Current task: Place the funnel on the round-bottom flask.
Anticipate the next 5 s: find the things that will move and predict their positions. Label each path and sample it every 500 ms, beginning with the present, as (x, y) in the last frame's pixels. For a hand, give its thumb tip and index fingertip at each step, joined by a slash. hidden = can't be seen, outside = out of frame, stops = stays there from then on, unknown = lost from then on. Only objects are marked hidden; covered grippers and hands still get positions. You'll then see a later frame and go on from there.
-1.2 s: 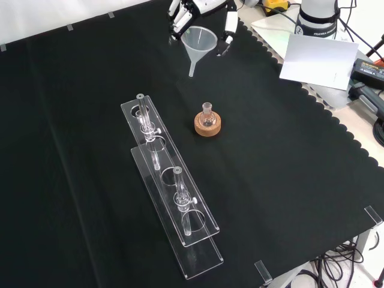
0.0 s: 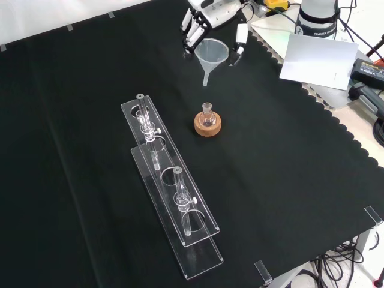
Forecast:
translucent plastic funnel: (211, 57) (211, 65) (212, 73) (212, 77) (212, 80) (211, 84) (209, 88) (208, 91) stops
white five-fingered robot hand: (232, 64)/(187, 55) (232, 71)/(188, 64) (232, 79)/(189, 73) (232, 84)/(189, 78) (231, 87)/(190, 81) (231, 90)/(189, 85) (229, 94)/(187, 89) (226, 96)/(185, 91) (227, 97)/(186, 92) stops

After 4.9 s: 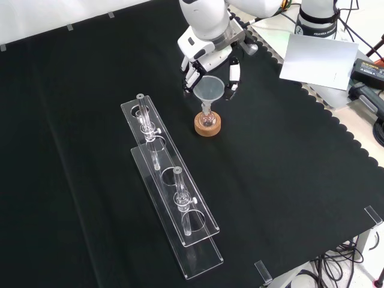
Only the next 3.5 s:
white five-fingered robot hand: (228, 98)/(187, 94) (229, 100)/(187, 94) (230, 100)/(188, 95) (229, 100)/(187, 96) (228, 100)/(186, 97) (227, 101)/(185, 98) (230, 101)/(182, 99) (231, 101)/(180, 99)

